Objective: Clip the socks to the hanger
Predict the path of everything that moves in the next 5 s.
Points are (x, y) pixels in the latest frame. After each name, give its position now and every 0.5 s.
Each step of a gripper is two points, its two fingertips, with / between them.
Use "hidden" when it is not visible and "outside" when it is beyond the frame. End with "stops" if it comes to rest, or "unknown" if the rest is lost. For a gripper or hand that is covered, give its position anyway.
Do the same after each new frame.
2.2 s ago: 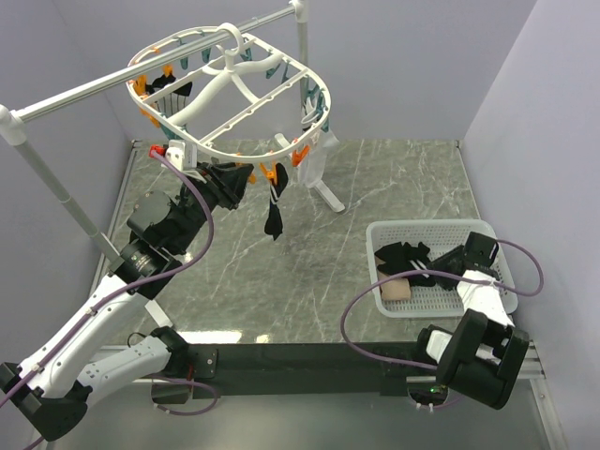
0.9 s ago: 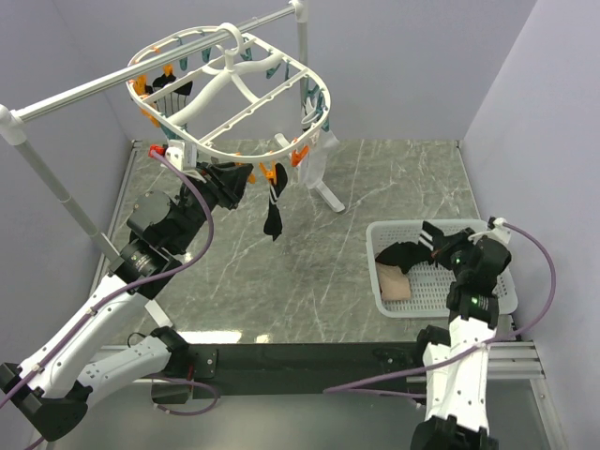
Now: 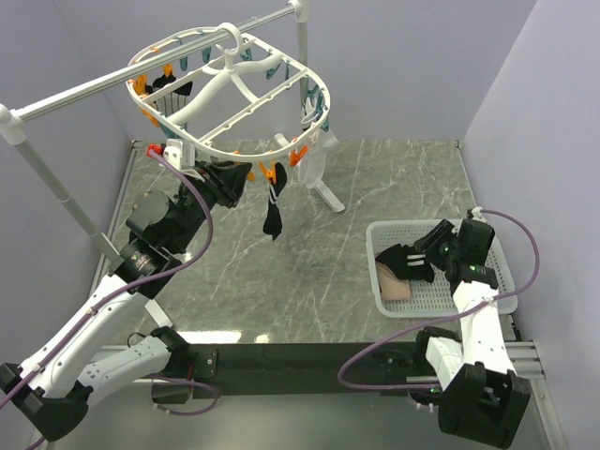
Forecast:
robot's right gripper: (416, 242)/(427, 251) (427, 243)/(440, 254) (425, 241)/(435, 250) (424, 245)/(433, 252) (420, 251)/(430, 259) (423, 254)/(423, 254) (420, 236)/(420, 236) (408, 242)/(411, 244) (405, 232)/(423, 241) (417, 244)/(433, 256) (415, 259)/(425, 268)

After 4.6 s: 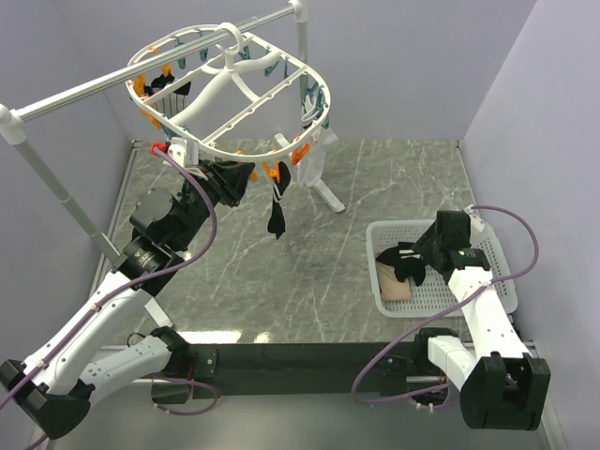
black sock with white stripes: (407, 261) (407, 261) (423, 245) (409, 257) (406, 261) (406, 262) (406, 262) (406, 262) (405, 258) (406, 249) (388, 248)
plain black sock: (396, 260) (396, 260) (413, 261) (398, 265) (397, 268) (397, 268) (397, 268) (397, 268) (397, 267) (397, 263) (391, 265)
robot's right gripper: (419, 248)/(434, 261) (419, 263)/(419, 263) (432, 231)/(432, 231) (402, 249)/(402, 249) (404, 236)/(422, 243) (420, 240)/(430, 247) (413, 249)/(422, 255) (415, 251)/(425, 257) (417, 253)/(417, 253) (418, 229)/(418, 229) (380, 233)/(380, 233)

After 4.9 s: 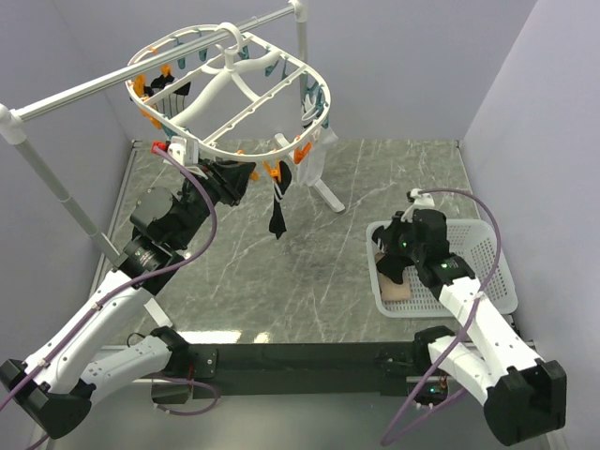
black sock with white stripes: (389, 248) (382, 244) (383, 251) (384, 253) (386, 254) (386, 254) (385, 251) (377, 242) (364, 233) (356, 235) (346, 238)
plain black sock: (392, 266) (388, 261) (388, 262) (388, 263) (389, 263) (389, 263) (388, 262) (385, 257) (380, 252) (374, 254) (367, 256)
plain black sock: hidden hidden (401, 257) (401, 257) (402, 257) (402, 257) (402, 257) (406, 256) (413, 254) stops
orange clip: (251, 172) (251, 172) (252, 172) (252, 172) (252, 172) (252, 172) (252, 172) (253, 172) (259, 172) (272, 175) (285, 178)
robot's left gripper: (246, 160)/(252, 161) (245, 160)/(252, 161) (245, 160)/(252, 162) (246, 161)/(253, 163) (246, 161)/(253, 163) (245, 161)/(252, 163) (245, 161)/(252, 163) (245, 161)/(252, 163) (254, 158)/(260, 160) (273, 168)/(279, 169) (279, 170)/(286, 170)
robot's right gripper: (382, 234)/(382, 234) (378, 228)/(378, 228) (360, 239)/(385, 240) (370, 219)/(398, 222) (369, 226)/(389, 231) (370, 232)/(383, 236) (375, 234)/(375, 234) (367, 215)/(367, 215) (341, 216)/(341, 216) (323, 219)/(323, 219) (331, 216)/(331, 216)

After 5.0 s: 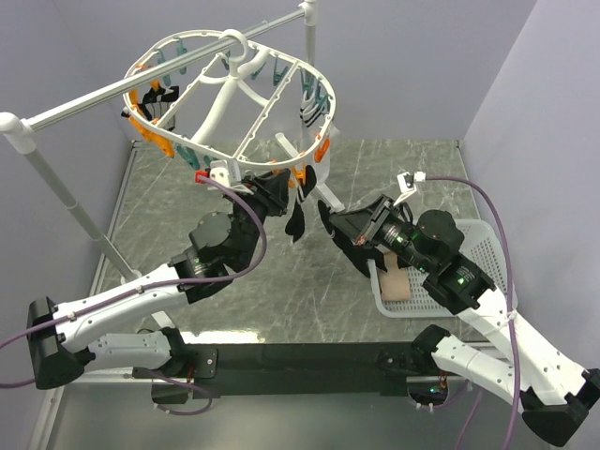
black sock with white stripes: (345, 238) (320, 237) (309, 233) (306, 227) (303, 223) (300, 219) (295, 214) (288, 213) (276, 221) (259, 215) (262, 218)
plain black sock: (366, 257) (322, 272) (305, 278) stops
white round clip hanger: (230, 99) (226, 100) (224, 100) (223, 100) (223, 100) (222, 100) (221, 99) (219, 98) (217, 94) stops
orange clip: (286, 178) (291, 177) (294, 177) (294, 177) (293, 177) (290, 176) (285, 173) (278, 171) (262, 173) (249, 174) (252, 177)
robot's left gripper: (280, 171)/(287, 170) (286, 169)/(294, 169) (287, 170)/(294, 169) (287, 170)/(295, 169) (287, 170)/(295, 169) (287, 170)/(295, 169) (286, 170)/(295, 170) (275, 174)/(302, 174) (243, 167)/(272, 166) (224, 186)/(257, 185) (200, 206)/(233, 203)
robot's right gripper: (330, 216)/(330, 216) (314, 218)/(314, 218) (311, 207)/(311, 207) (306, 198)/(306, 198) (303, 192)/(303, 192) (301, 186)/(301, 186) (299, 184)/(299, 184) (295, 186)/(295, 186) (308, 215)/(326, 207) (325, 262)/(346, 261) (301, 269)/(323, 265)

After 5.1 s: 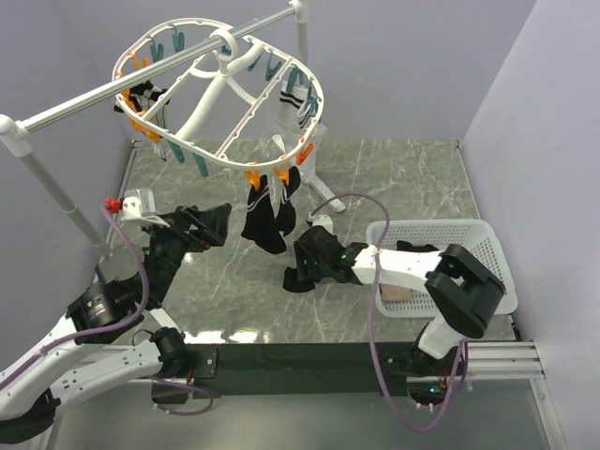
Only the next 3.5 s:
plain black sock: (305, 278) (312, 277) (360, 247) (412, 244) (403, 262) stops
robot's left gripper: (197, 207)/(229, 204) (193, 213)/(226, 209) (206, 211)/(240, 209) (213, 207)/(247, 204) (202, 204)/(232, 196) (191, 213)/(218, 207) (177, 239)/(200, 231) (175, 249)/(196, 242)
robot's right gripper: (300, 271)/(322, 267) (310, 276)/(310, 276) (359, 227)/(359, 227) (416, 238)/(416, 238) (401, 238)/(424, 250) (400, 225)/(424, 227) (383, 250)/(403, 253) (372, 265)/(391, 271)

